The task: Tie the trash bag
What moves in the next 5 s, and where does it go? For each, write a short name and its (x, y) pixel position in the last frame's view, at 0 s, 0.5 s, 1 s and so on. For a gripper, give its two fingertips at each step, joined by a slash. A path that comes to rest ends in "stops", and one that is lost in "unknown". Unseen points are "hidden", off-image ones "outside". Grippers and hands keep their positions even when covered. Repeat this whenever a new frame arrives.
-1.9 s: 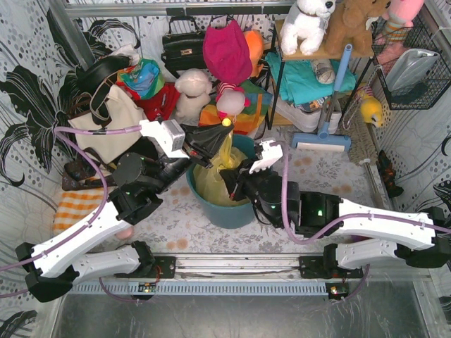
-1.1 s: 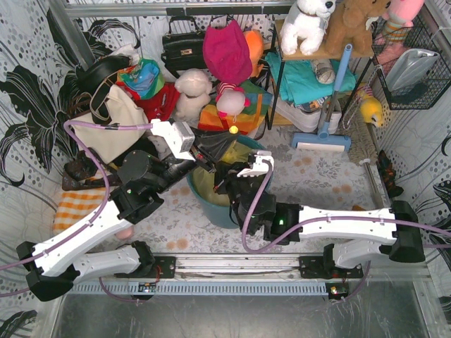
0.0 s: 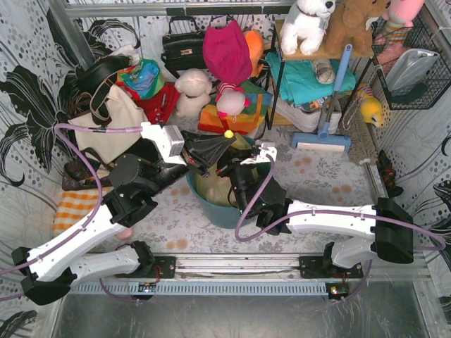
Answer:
robot's left gripper: (235, 136)/(235, 136) (205, 128)/(220, 147) (168, 130)/(189, 138) (190, 136)/(207, 145) (204, 142)/(213, 151) (213, 155)/(213, 155) (215, 168)/(215, 168) (216, 174)/(216, 174) (210, 166)/(215, 175) (189, 151)/(201, 163) (207, 153)/(210, 156)
robot's right gripper: (220, 141)/(220, 141) (216, 142)/(216, 142) (215, 142)/(215, 142) (217, 142)/(217, 142) (217, 142)/(217, 142) (216, 143)/(216, 143) (214, 140)/(214, 140) (204, 141)/(204, 141) stops

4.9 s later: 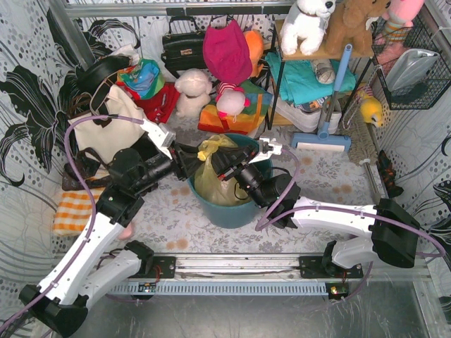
robot's left gripper: (204, 150)/(209, 156) (216, 169)/(216, 169) (221, 181)/(221, 181) (216, 171)/(219, 179) (194, 159)/(201, 168) (187, 137)/(195, 142) (194, 141)/(200, 145) (197, 144)/(201, 148) (200, 147)/(200, 147) (195, 138)/(195, 138) (195, 131)/(195, 131)
robot's right gripper: (204, 144)/(204, 144) (204, 144)/(204, 144) (200, 147)/(200, 147) (195, 153)/(195, 153) (195, 153)/(195, 153) (195, 153)/(195, 153) (195, 153)/(195, 153) (194, 153)/(194, 153) (194, 154)/(194, 154) (195, 153)/(195, 153) (198, 155)/(201, 151)

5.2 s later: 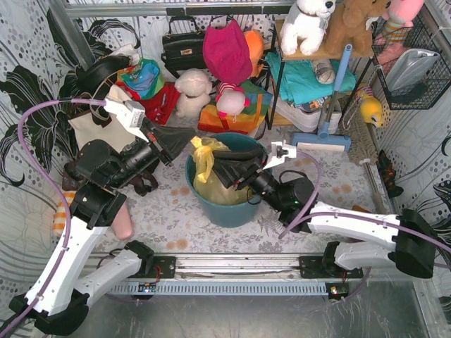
robot's left gripper: (194, 130)/(194, 130) (196, 129)/(196, 129) (197, 130)/(197, 130) (200, 131)/(200, 131) (189, 125)/(202, 138) (199, 135)/(211, 147) (206, 127)/(216, 140) (201, 127)/(211, 140) (211, 125)/(213, 128) (209, 123)/(213, 128) (212, 124)/(212, 124)
robot's right gripper: (208, 158)/(212, 152) (216, 151)/(222, 144) (199, 146)/(209, 137) (196, 147)/(203, 141) (200, 140)/(200, 140) (200, 139)/(200, 139) (206, 133)/(206, 133) (204, 137)/(204, 137) stops

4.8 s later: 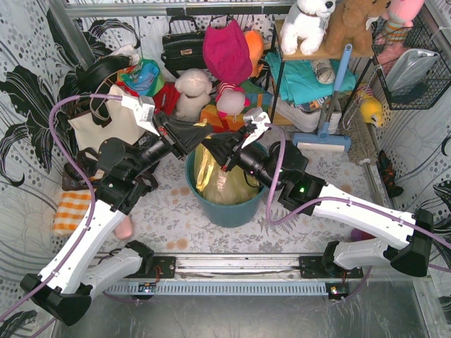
robot's left gripper: (211, 124)/(211, 125) (212, 124)/(212, 124) (214, 123)/(214, 123) (215, 123)/(215, 123) (215, 123)/(215, 123) (215, 124)/(215, 124) (215, 124)/(215, 124) (217, 113)/(217, 113) (226, 104)/(226, 104) (226, 120)/(226, 120) (224, 101)/(224, 101)
robot's right gripper: (203, 139)/(203, 139) (210, 146)/(217, 140) (212, 165)/(218, 163) (204, 173)/(206, 173) (198, 174)/(199, 173) (183, 181)/(183, 180) (181, 188)/(181, 188) (202, 193)/(202, 193) (214, 226)/(214, 226) (224, 240)/(224, 240) (217, 228)/(217, 228)

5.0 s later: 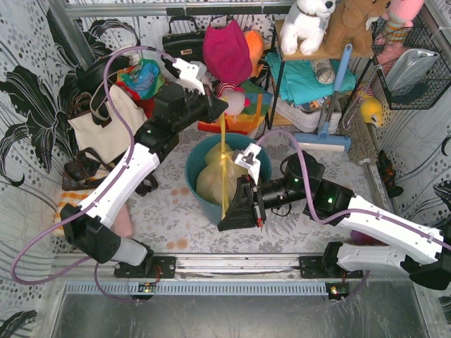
robot's left gripper: (224, 100)/(224, 100) (223, 118)/(223, 118) (222, 104)/(222, 104) (221, 111)/(221, 111) (231, 83)/(231, 83) (231, 94)/(231, 94) (219, 99)/(228, 104) (194, 83)/(212, 93) (146, 120)/(174, 116) (134, 170)/(159, 160) (137, 180)/(160, 172)
robot's right gripper: (217, 229)/(217, 229) (222, 240)/(222, 240) (220, 234)/(220, 234) (218, 235)/(218, 235) (196, 147)/(196, 147) (205, 140)/(205, 140) (202, 151)/(207, 146) (216, 131)/(228, 121) (272, 113)/(299, 109) (319, 150)/(345, 155) (325, 176)/(349, 181)

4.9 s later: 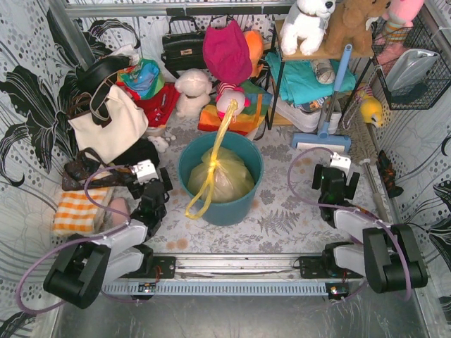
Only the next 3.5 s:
robot's left gripper: (137, 180)/(160, 173) (149, 163)/(173, 162) (151, 158)/(174, 158) (150, 154)/(174, 154) (146, 159)/(168, 157) stops
robot's right gripper: (325, 176)/(349, 181) (318, 164)/(341, 168) (314, 163)/(338, 165) stops

